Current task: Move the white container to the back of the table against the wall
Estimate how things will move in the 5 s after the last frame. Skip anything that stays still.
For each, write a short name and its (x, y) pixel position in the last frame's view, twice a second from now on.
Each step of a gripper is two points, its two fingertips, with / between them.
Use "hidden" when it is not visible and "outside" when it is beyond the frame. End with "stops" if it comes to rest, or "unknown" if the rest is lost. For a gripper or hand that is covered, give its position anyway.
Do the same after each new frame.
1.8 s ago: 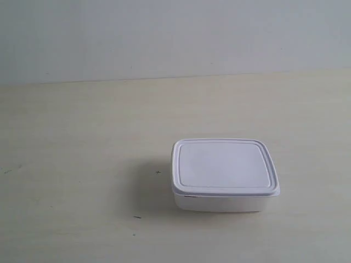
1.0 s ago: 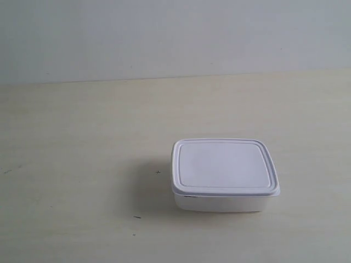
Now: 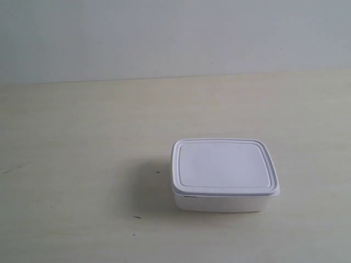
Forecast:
white lidded container: (224, 175) (224, 175) (224, 175) (224, 175) (224, 175) (224, 175) (224, 175) (224, 175) (224, 173) (225, 166) (224, 159)
left gripper: outside outside outside outside outside (127, 153)/(128, 156) (167, 211)/(167, 214) (186, 219)/(186, 222) (204, 220)/(204, 223) (211, 204)/(211, 207) (216, 190)/(216, 192)
right gripper: outside outside outside outside outside (303, 126)/(305, 123) (264, 185)/(264, 182) (250, 205)/(250, 202) (239, 210)/(240, 208) (231, 200)/(232, 198) (224, 191)/(225, 189)

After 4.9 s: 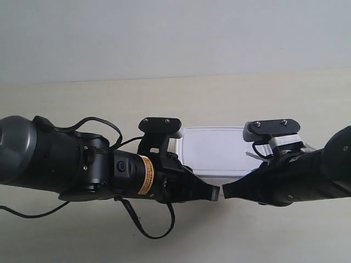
white lidded container: (225, 161) (222, 152) (221, 147) (220, 142) (218, 136) (220, 131) (223, 126) (224, 121) (223, 112) (223, 105) (223, 98)
left gripper: (217, 192)/(217, 195) (213, 181)/(213, 183) (211, 172)/(211, 175) (209, 163)/(209, 166) (204, 151)/(205, 153) (209, 147)/(210, 149) (214, 143)/(215, 145) (218, 139)/(219, 141) (208, 141)/(208, 143) (167, 167)/(167, 170) (105, 204)/(106, 207)
right gripper: (224, 192)/(225, 190) (221, 185)/(222, 183) (218, 179)/(219, 177) (215, 174)/(216, 172) (213, 167)/(214, 165) (210, 164)/(211, 162) (206, 160)/(207, 158) (201, 157)/(203, 155) (198, 147)/(199, 144) (195, 136)/(196, 134) (194, 129)/(195, 127)

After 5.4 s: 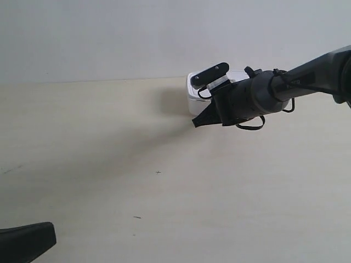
white lidded container: (223, 93) (222, 88) (221, 85) (221, 82) (221, 80) (220, 78) stops
left gripper: (53, 232)/(54, 235) (46, 244)/(48, 247) (46, 245)/(47, 248) (46, 245)/(47, 248) (46, 245)/(47, 248) (46, 245)/(47, 248) (46, 245)/(47, 248) (46, 245)/(47, 248) (41, 241)/(43, 244) (22, 234)/(24, 237) outside
right gripper: (194, 124)/(195, 122) (192, 117)/(193, 115) (191, 115)/(192, 113) (194, 110)/(195, 108) (197, 107)/(198, 105) (195, 106)/(196, 104) (195, 107)/(196, 105) (181, 106)/(182, 104) (193, 98)/(194, 96) (230, 86)/(231, 83) (305, 67)/(307, 65)

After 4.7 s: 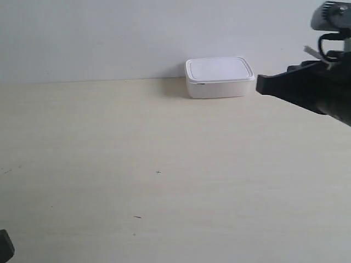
right gripper: (258, 86)/(259, 83) (337, 55)/(338, 52) outside outside outside outside outside outside outside outside outside

